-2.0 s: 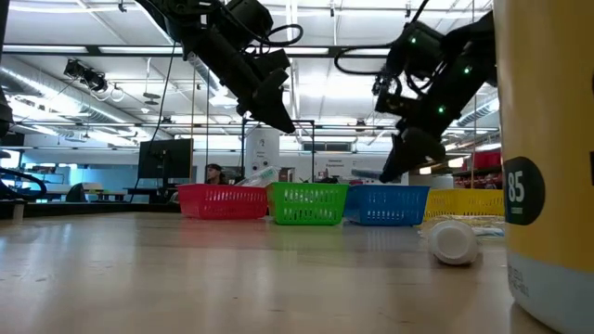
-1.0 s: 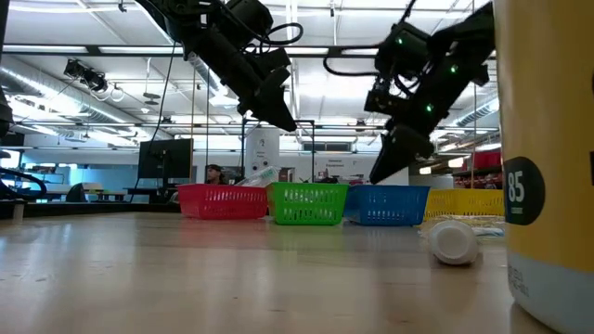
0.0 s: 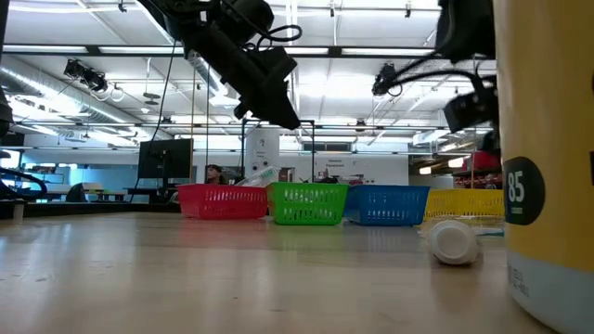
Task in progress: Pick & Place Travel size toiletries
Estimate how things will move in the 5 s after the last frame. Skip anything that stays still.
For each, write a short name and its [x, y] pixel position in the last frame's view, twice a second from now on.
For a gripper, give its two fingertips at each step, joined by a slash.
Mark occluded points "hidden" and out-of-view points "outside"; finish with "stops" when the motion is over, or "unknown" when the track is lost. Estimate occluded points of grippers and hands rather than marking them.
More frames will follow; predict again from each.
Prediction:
toothbrush in clear wrapper: [483, 229] [483, 229] [483, 229] [477, 226] [447, 212] [383, 170] [361, 146] [350, 152] [338, 129] [328, 102] [324, 88]
robot's left gripper: [294, 128]/[298, 126] [299, 122]/[304, 120] [302, 119]/[306, 116] [301, 120]/[306, 117] [305, 118]/[309, 115] [312, 111]/[314, 106] [311, 114]/[312, 112] [316, 108]/[314, 108] [321, 99]/[315, 106] [327, 89]/[317, 100] [324, 92]/[313, 101]
robot's right gripper: [541, 214]/[525, 212] [547, 237]/[530, 232] [550, 217]/[530, 218] [551, 252]/[535, 248] [475, 225]/[471, 223] [382, 177]/[383, 175] [358, 151]/[360, 150] [348, 163]/[349, 163] [350, 153]/[351, 155] [324, 103]/[325, 108] [320, 90]/[321, 96]

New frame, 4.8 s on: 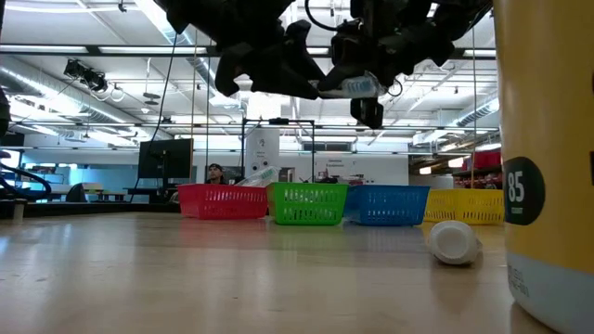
toothbrush in clear wrapper: [325, 88] [322, 87] [318, 90] [310, 96] [307, 98] stops
robot's left gripper: [328, 86]/[317, 96] [319, 98]/[314, 102] [315, 103]/[312, 105] [307, 111]/[306, 112] [309, 110]/[308, 110] [308, 111]/[307, 112] stops
robot's right gripper: [320, 90]/[321, 95] [320, 90]/[320, 96] [321, 91]/[321, 97] [315, 101]/[316, 106] stops

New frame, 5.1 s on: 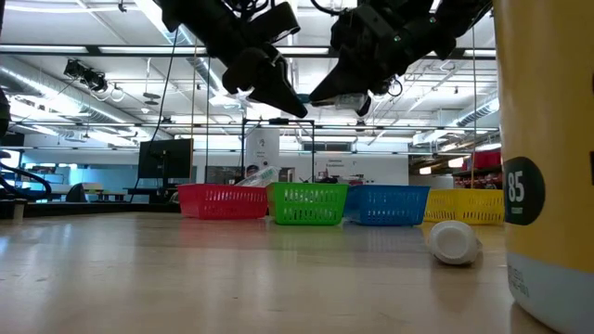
toothbrush in clear wrapper: [303, 98] [300, 100] [296, 103] [277, 115] [244, 144] [238, 170] [242, 176] stops
robot's left gripper: [305, 114]/[305, 114] [305, 114]/[305, 114] [297, 120]/[297, 121] [286, 131]/[286, 131] [233, 154]/[234, 154] [239, 180]/[240, 180] [233, 183]/[236, 184] [252, 144]/[256, 144] [277, 118]/[279, 113] [301, 43]/[300, 25] [374, 147]/[381, 127]
robot's right gripper: [312, 100]/[313, 103] [313, 90]/[313, 95] [306, 92]/[307, 96] [306, 107]/[307, 110] [332, 96]/[333, 99] [353, 113]/[353, 115] [341, 115]/[341, 117] [335, 105]/[335, 108] [360, 113]/[359, 116] [416, 119]/[413, 123] [480, 128]/[476, 132]

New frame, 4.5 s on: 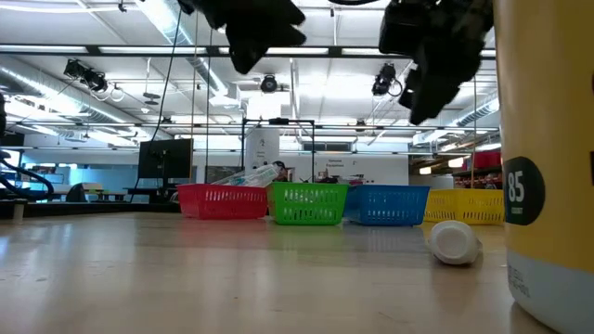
white toothpaste tube: [453, 242] [453, 242] [453, 242] [456, 242] [467, 242] [467, 242] [467, 242] [467, 242] [462, 241] [421, 238] [395, 237]
robot's left gripper: [301, 43]/[300, 25] [374, 147]/[381, 127] [430, 186]/[452, 147] [428, 227]/[458, 218] [409, 246]/[434, 253] [459, 209]/[490, 213] [451, 209]/[485, 204] [439, 222]/[479, 210] [420, 240]/[459, 230] [276, 196]/[296, 199] [309, 134]/[320, 124]
robot's right gripper: [416, 119]/[413, 123] [480, 128]/[476, 132] [475, 130]/[470, 135] [446, 131]/[443, 135] [447, 130]/[444, 134] [583, 142]/[573, 147] outside/[583, 232] [514, 212]/[504, 213] [526, 222]/[514, 223] [461, 262]/[451, 261] [357, 204]/[355, 204]

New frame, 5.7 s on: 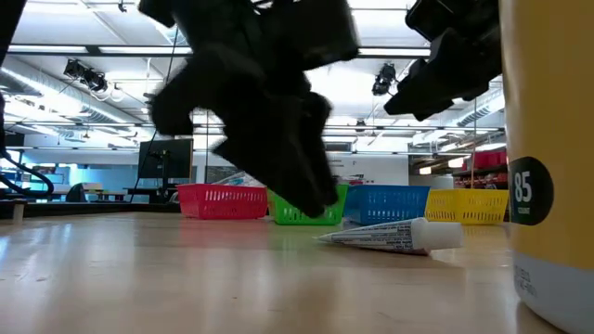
white toothpaste tube: [395, 237] [395, 235] [384, 222] [323, 154] [304, 179] hidden hidden hidden hidden hidden hidden
robot's left gripper: [335, 198]/[322, 209] [366, 240]/[357, 254] [357, 235]/[356, 239] [310, 158]/[311, 160] [294, 179]/[296, 181] [294, 157]/[301, 157] [215, 57]/[217, 48] [170, 67]/[160, 49] [169, 81]/[162, 64] stops
robot's right gripper: [391, 109]/[387, 112] [390, 106]/[386, 109] [413, 95]/[409, 100] [435, 28]/[430, 34] [429, 34]/[425, 40] [441, 29]/[435, 36] [431, 34]/[426, 40] [425, 34]/[420, 40] [427, 19]/[422, 26] [427, 18]/[421, 25] [419, 21]/[415, 28]

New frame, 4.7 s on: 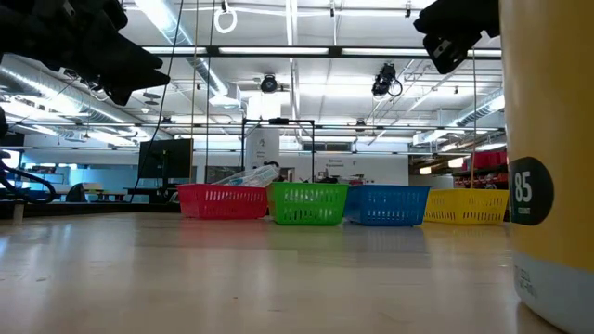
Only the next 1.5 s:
robot's right gripper: [422, 22]/[418, 28] [400, 26]/[397, 31] outside outside

